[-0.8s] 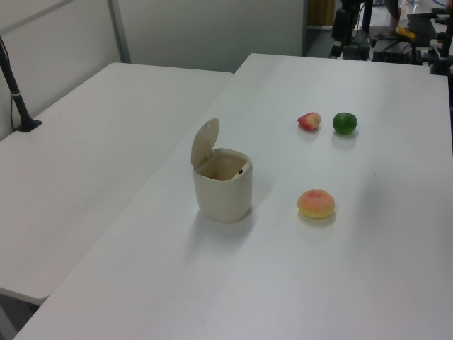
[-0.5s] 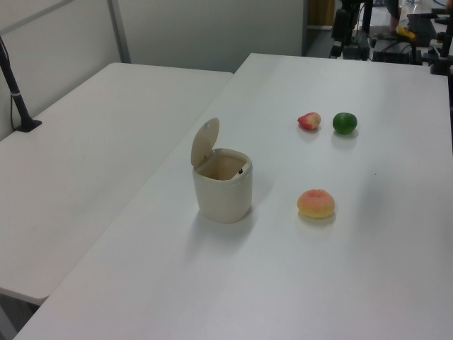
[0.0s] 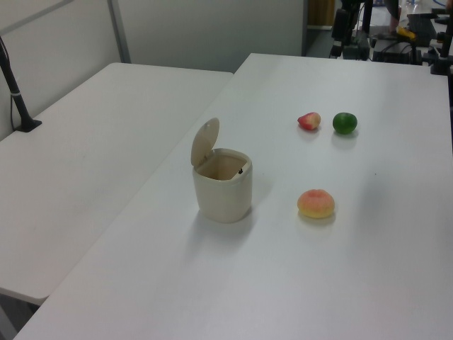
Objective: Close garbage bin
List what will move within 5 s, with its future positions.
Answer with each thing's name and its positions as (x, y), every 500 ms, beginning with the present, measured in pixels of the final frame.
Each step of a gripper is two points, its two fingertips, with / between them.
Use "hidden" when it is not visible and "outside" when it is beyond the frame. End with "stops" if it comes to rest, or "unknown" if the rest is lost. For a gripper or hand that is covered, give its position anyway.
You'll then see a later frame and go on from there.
gripper: (345, 46)/(336, 56) (345, 46)/(336, 56) (344, 47)/(336, 56) (340, 55)/(337, 58) (326, 61)/(326, 61) (293, 55)/(293, 55) (257, 67)/(257, 67) (230, 82)/(230, 82) (215, 97)/(215, 97) (206, 114)/(206, 114) (204, 121)/(204, 121)

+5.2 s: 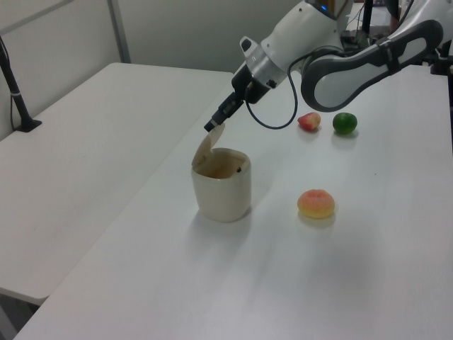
beige garbage bin lid: (208, 144) (217, 154) (221, 160) (222, 162) stops
gripper: (208, 129)/(208, 129) (217, 144)/(217, 144) (223, 155)/(223, 155) (223, 160)/(223, 160) (226, 165)/(226, 165) (227, 166)/(227, 167) (232, 160)/(231, 160) (270, 113)/(265, 122) (320, 80)/(311, 97) (368, 43)/(354, 59) (361, 41)/(347, 53)

